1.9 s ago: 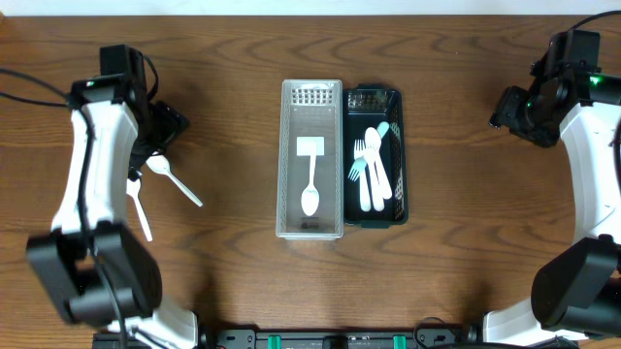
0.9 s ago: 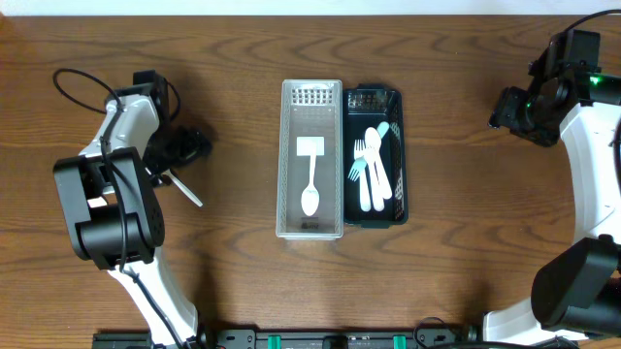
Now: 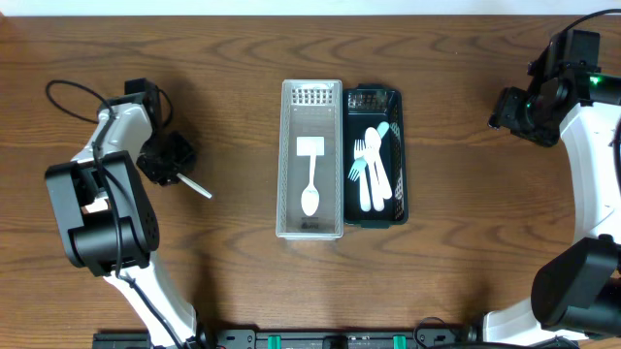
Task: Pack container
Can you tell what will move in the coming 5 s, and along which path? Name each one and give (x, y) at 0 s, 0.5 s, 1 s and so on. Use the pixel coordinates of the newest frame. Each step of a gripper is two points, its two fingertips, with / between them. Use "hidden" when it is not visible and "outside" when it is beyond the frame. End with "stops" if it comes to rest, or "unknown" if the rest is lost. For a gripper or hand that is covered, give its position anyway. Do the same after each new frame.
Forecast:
white plastic spoon: (180, 177) (180, 178) (183, 177) (232, 142) hidden (310, 179) stops
white plastic spoon: hidden (136, 202) (136, 202) hidden (136, 202) (136, 202) (136, 202) (136, 202) (136, 202) (144, 199) (154, 197)
robot's left gripper: (173, 181)/(187, 170) (172, 179)/(179, 173) (177, 175)/(178, 175) (267, 129)/(268, 129) (312, 162)/(318, 163) (283, 136)/(316, 144) (95, 161)/(143, 132) (118, 200)/(156, 174) (130, 207)/(167, 183) (141, 202)/(162, 189) (151, 197)/(152, 197)

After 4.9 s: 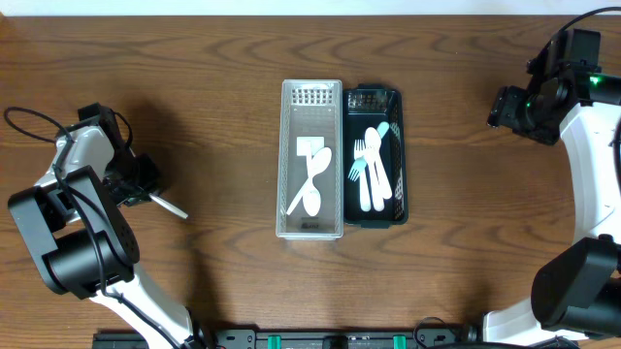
white plastic spoon: (153, 197) (157, 196) (269, 145) (285, 160) (301, 174) stops
white plastic spoon: hidden hidden (110, 222) (110, 222) (110, 222) (110, 222) (110, 222) (110, 222) (110, 222) (118, 219) (122, 221)
robot's left gripper: (150, 198)/(154, 195) (157, 190)/(158, 189) (270, 131)/(271, 131) (306, 167)/(308, 168) (264, 145)/(301, 148) (75, 187)/(120, 150) (81, 225)/(115, 189) (102, 233)/(135, 202) (109, 227)/(129, 208) (119, 219)/(120, 218) (125, 218)/(126, 218)

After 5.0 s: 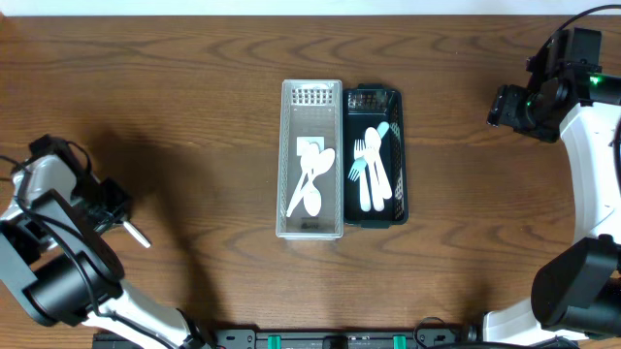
white plastic spoon: (122, 221) (233, 144) (294, 166) (301, 173) (295, 175) stops
robot's left gripper: (125, 218)/(126, 218) (232, 132)/(234, 132) (310, 161)/(311, 161) (287, 153)/(325, 165) (189, 107)/(240, 104) (159, 122)/(210, 114) (157, 189)/(213, 182) (152, 211)/(208, 207) stops
robot's right gripper: (491, 113)/(525, 125) (492, 111)/(526, 123) (492, 111)/(526, 124) (492, 106)/(527, 118) (461, 60)/(512, 66) (459, 89)/(509, 96) (472, 155)/(526, 164) (469, 214)/(523, 224) (466, 219)/(520, 228) (476, 226)/(532, 234) (462, 198)/(516, 200)

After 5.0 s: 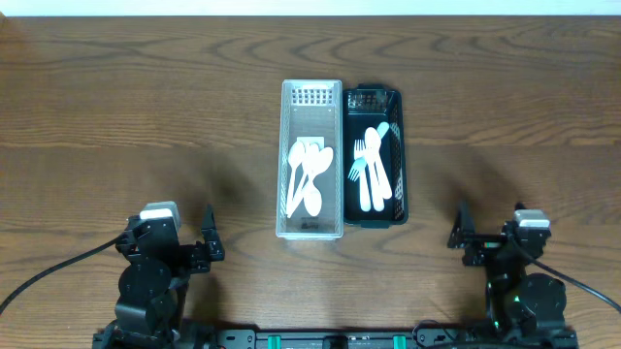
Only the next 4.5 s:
robot's left gripper: (151, 211)/(208, 207) (152, 211)/(208, 207) (152, 211)/(208, 207) (149, 214)/(206, 210) (130, 204)/(189, 196) (155, 193)/(210, 192) (169, 195)/(221, 198) stops
robot's right gripper: (462, 198)/(516, 200) (448, 196)/(501, 194) stops

